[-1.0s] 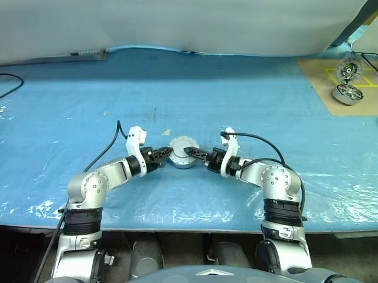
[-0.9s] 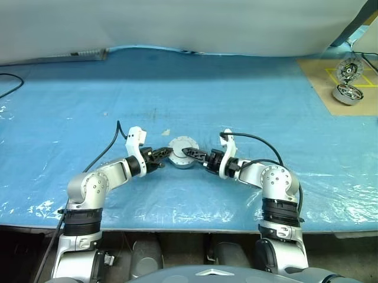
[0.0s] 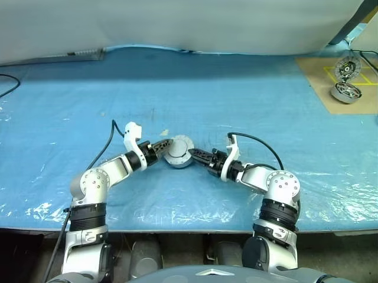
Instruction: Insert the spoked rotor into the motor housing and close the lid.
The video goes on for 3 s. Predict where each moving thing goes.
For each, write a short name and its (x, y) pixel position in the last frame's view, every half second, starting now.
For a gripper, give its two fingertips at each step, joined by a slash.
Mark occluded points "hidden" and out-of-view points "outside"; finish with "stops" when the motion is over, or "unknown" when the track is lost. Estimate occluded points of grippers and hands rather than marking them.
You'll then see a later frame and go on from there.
round silver motor housing: (179, 152) (183, 136) (182, 123) (171, 123) (161, 119) (161, 111) (174, 113)
left gripper: (173, 140)/(168, 149) (166, 123)/(163, 136) (166, 116)/(163, 134) (171, 115)/(167, 131) (168, 109)/(164, 123) (168, 103)/(165, 115) (181, 107)/(177, 117)
right gripper: (188, 150)/(191, 157) (193, 135)/(195, 143) (191, 123)/(194, 131) (182, 123)/(185, 132) (186, 129)/(197, 133) (201, 140)/(223, 134) (203, 145)/(225, 135)

